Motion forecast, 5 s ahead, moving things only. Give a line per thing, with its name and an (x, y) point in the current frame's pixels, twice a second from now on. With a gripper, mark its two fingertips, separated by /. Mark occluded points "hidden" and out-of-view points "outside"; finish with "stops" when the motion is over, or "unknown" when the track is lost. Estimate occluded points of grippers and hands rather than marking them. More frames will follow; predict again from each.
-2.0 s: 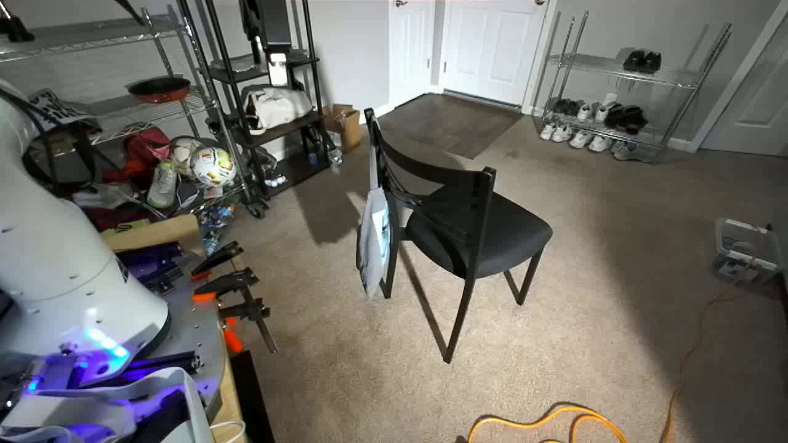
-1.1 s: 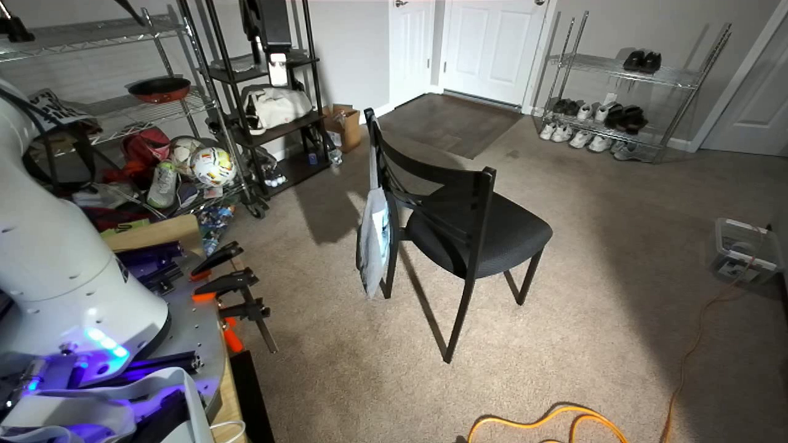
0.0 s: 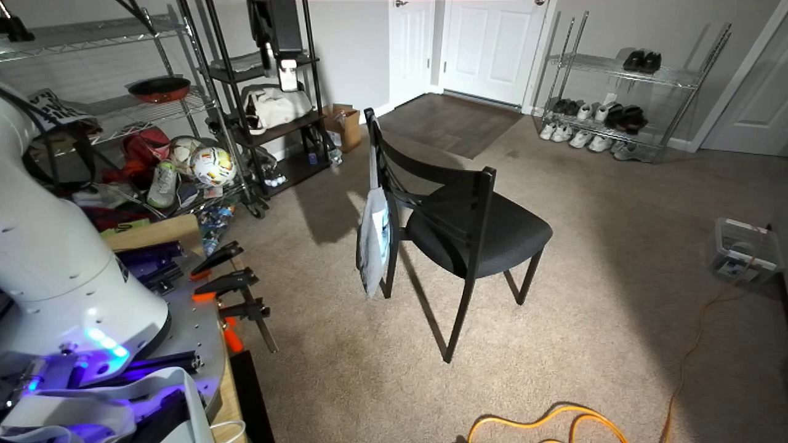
gripper: (289, 91)/(274, 79) (330, 108)/(307, 100) (340, 99)/(315, 93) (341, 98)/(316, 91) (340, 94)/(308, 92) (348, 93)/(314, 98) (353, 108)/(324, 119) (359, 112)/(335, 127) (364, 108)/(346, 126) (358, 107)/(345, 126) (351, 111)/(339, 130)

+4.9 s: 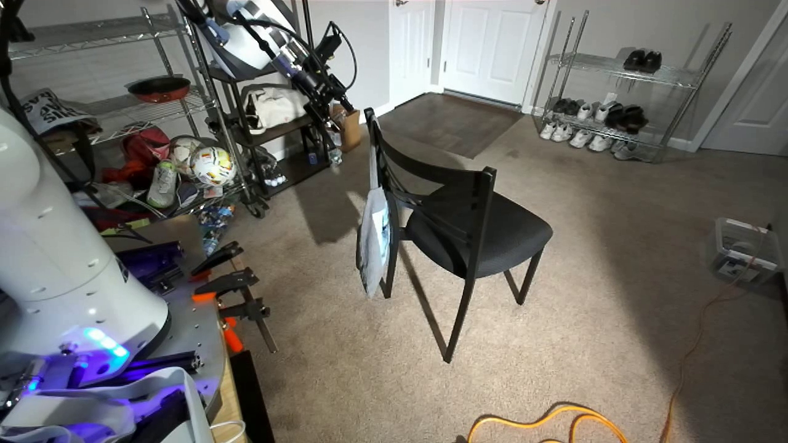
gripper: (351, 111)/(339, 130) (349, 116)/(337, 133) (327, 143)/(320, 155) (326, 154)/(328, 158) (344, 154)/(347, 153) (361, 157)/(362, 150) (360, 155)/(360, 146) (362, 142)/(359, 136) (371, 151)/(367, 145) stops

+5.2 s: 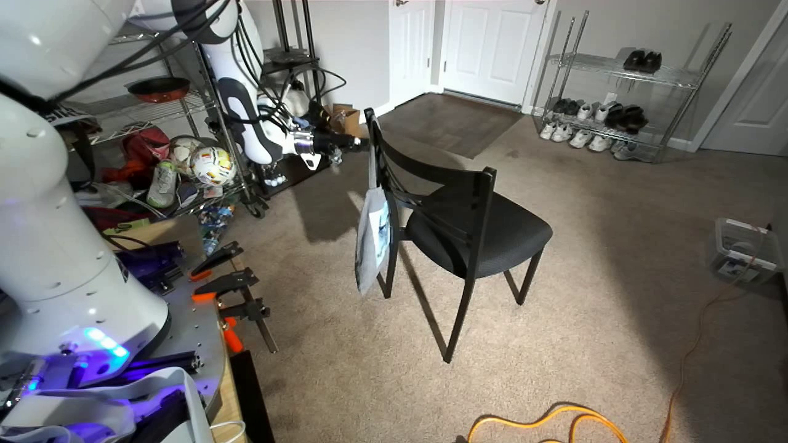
gripper: (373, 147)/(369, 142) (380, 150)/(376, 145) (383, 150)/(378, 142) (379, 150)/(374, 141) (368, 152)/(363, 141) (367, 151)/(362, 139) (369, 158)/(363, 146) (369, 163)/(364, 151) (363, 158)/(358, 147) (368, 154)/(363, 144) (380, 161)/(374, 151)

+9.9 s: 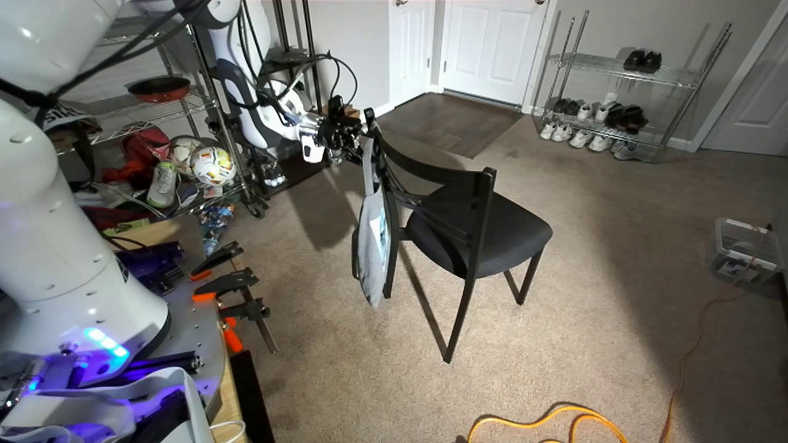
gray printed tote bag: (373, 235) (370, 234) (373, 233) (372, 227) (373, 221) (381, 214) (377, 208) (372, 201) (364, 191) (344, 179) (340, 192)
gripper: (378, 158)/(376, 136) (377, 145)/(374, 118) (377, 127)/(370, 95) (376, 113)/(367, 79) (380, 102)/(369, 68) (385, 87)/(373, 52) (384, 78)/(371, 42) (381, 68)/(367, 34) (362, 53)/(348, 20) (345, 41)/(329, 7) (337, 49)/(320, 14)

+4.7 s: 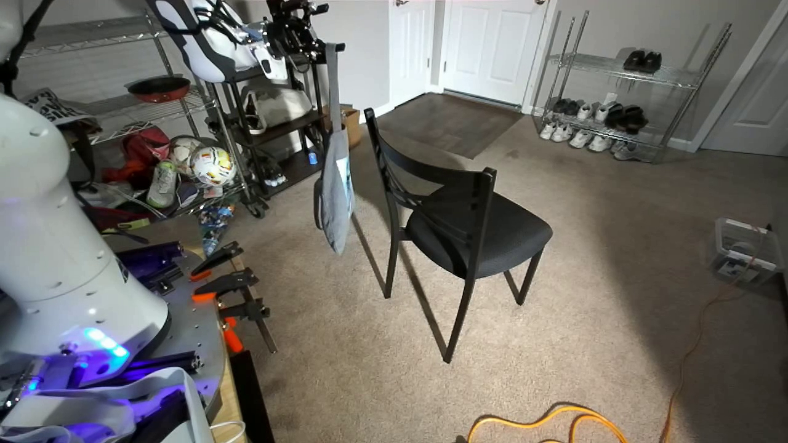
gray printed tote bag: (336, 177) (342, 200) (333, 222) (329, 257) (329, 289) (319, 300) (322, 298) (341, 301) (343, 300) (347, 301) (345, 294)
gripper: (344, 43)/(328, 8) (333, 52)/(315, 16) (326, 77)/(306, 41) (323, 118)/(303, 84) (317, 158)/(299, 126) (312, 178)/(297, 147) (316, 175)/(302, 142) (325, 168)/(312, 133) (336, 158)/(320, 120) (336, 158)/(320, 120) (343, 155)/(325, 115)

